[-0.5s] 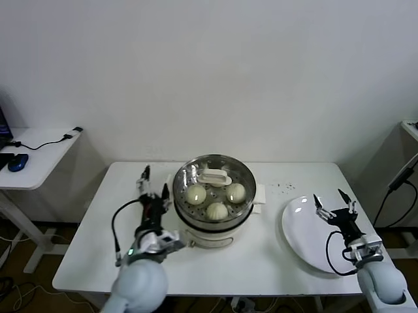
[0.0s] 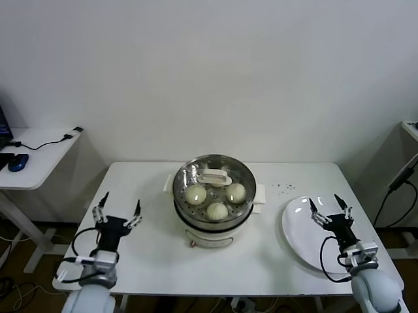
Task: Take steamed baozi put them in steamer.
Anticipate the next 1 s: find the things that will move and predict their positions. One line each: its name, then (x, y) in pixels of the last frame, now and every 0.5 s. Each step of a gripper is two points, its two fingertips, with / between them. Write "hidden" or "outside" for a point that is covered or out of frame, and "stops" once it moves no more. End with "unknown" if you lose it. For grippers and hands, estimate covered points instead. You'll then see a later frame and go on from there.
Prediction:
robot's left gripper: (110, 190)/(139, 199) (92, 218)/(122, 219) (84, 223)/(116, 222)
robot's right gripper: (336, 195)/(311, 198) (334, 203)/(308, 206) (335, 208)/(309, 211)

